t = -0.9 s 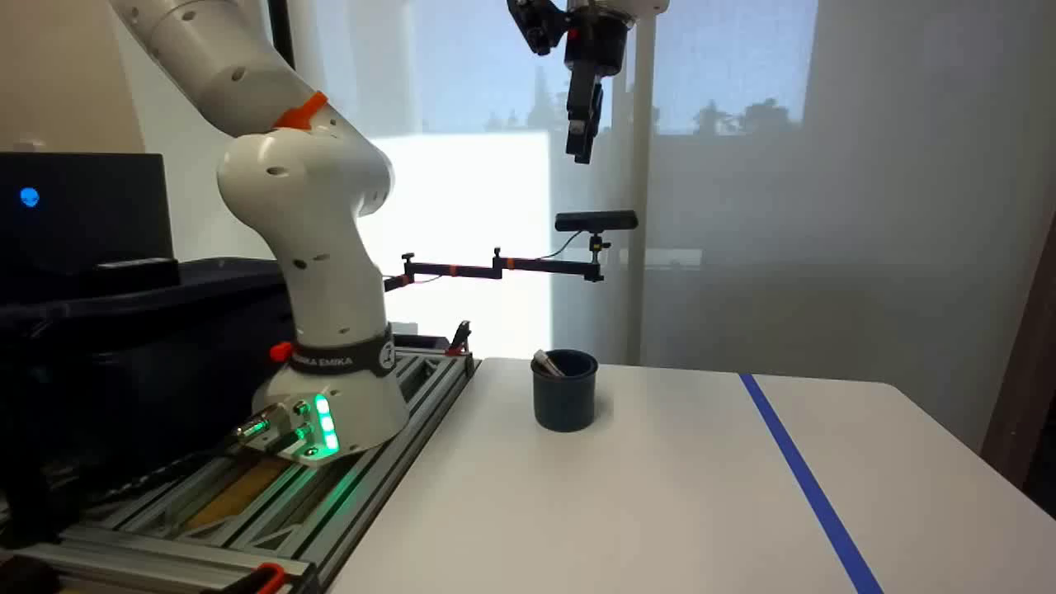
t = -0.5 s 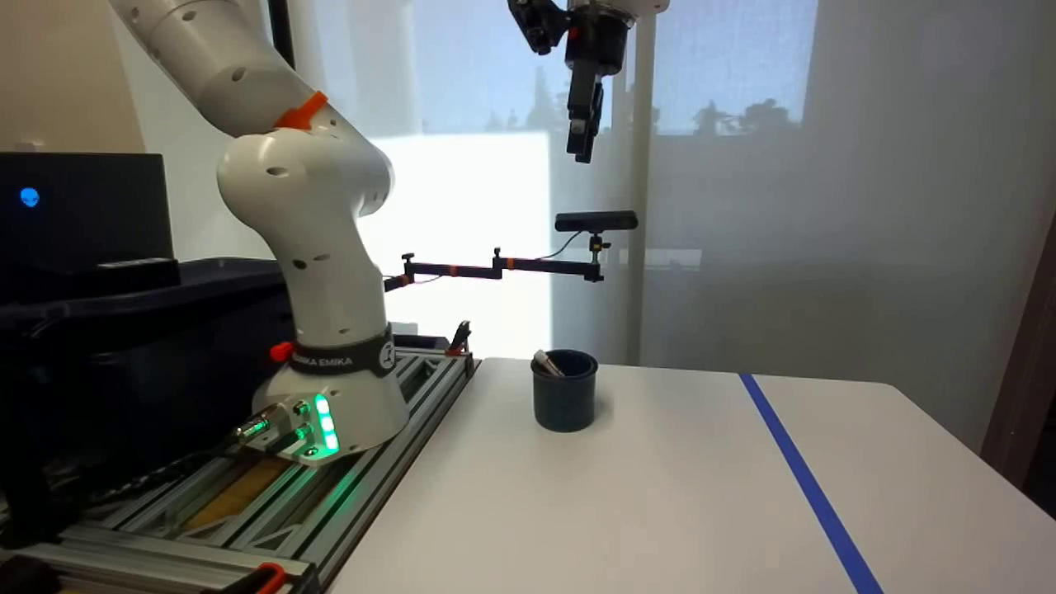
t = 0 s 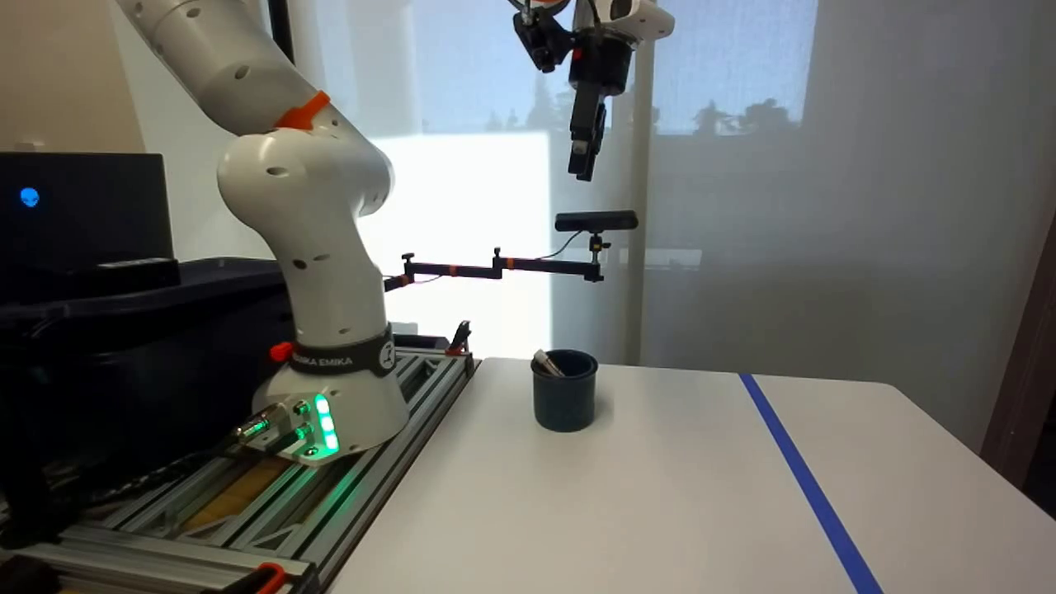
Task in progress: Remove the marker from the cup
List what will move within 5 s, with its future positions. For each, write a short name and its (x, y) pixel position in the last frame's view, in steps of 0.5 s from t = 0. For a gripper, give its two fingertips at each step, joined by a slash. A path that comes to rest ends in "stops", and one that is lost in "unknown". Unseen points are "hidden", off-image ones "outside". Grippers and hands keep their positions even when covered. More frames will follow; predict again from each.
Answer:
gripper: (578, 174)/(584, 180) (561, 234)/(570, 234) (545, 283)/(559, 276) (551, 304)/(565, 290) (559, 327)/(570, 309) (562, 344)/(571, 324) (565, 357)/(572, 335) (561, 362)/(565, 346) (556, 366)/(558, 359) (552, 373)/(555, 364) (553, 372)/(555, 367)

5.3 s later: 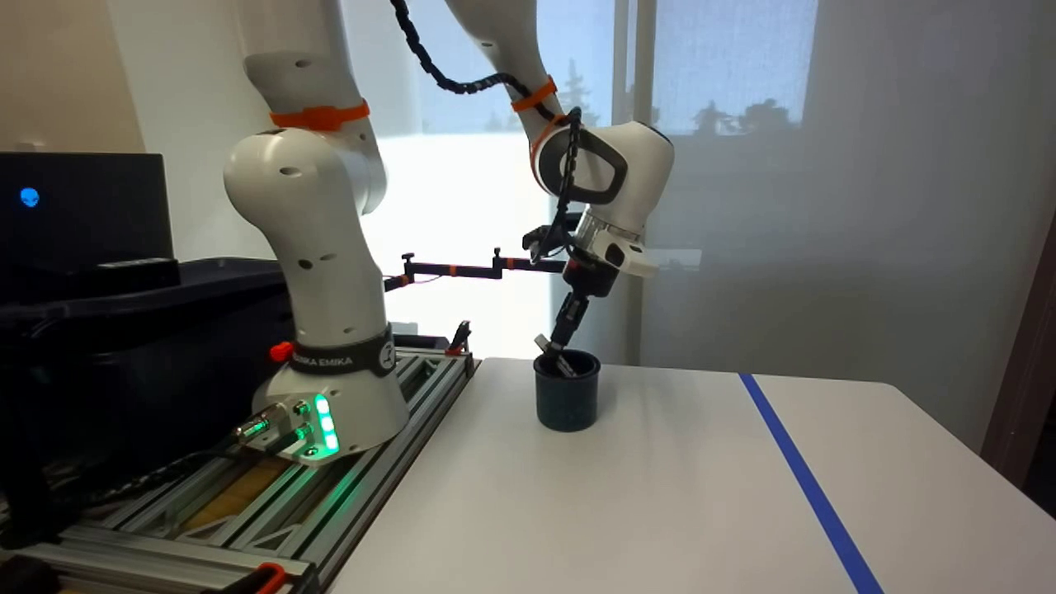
white marker with orange cap: (564, 366) (558, 335) (592, 315) (653, 351) (662, 413) (656, 466) (653, 472) stops
gripper: (551, 361)/(553, 357) (533, 319)/(535, 316) (576, 308)/(578, 306) (636, 345)/(637, 341) (645, 411)/(646, 404) (635, 466)/(637, 457) (618, 467)/(623, 440) (598, 396)/(607, 374) (602, 297)/(607, 290) stops

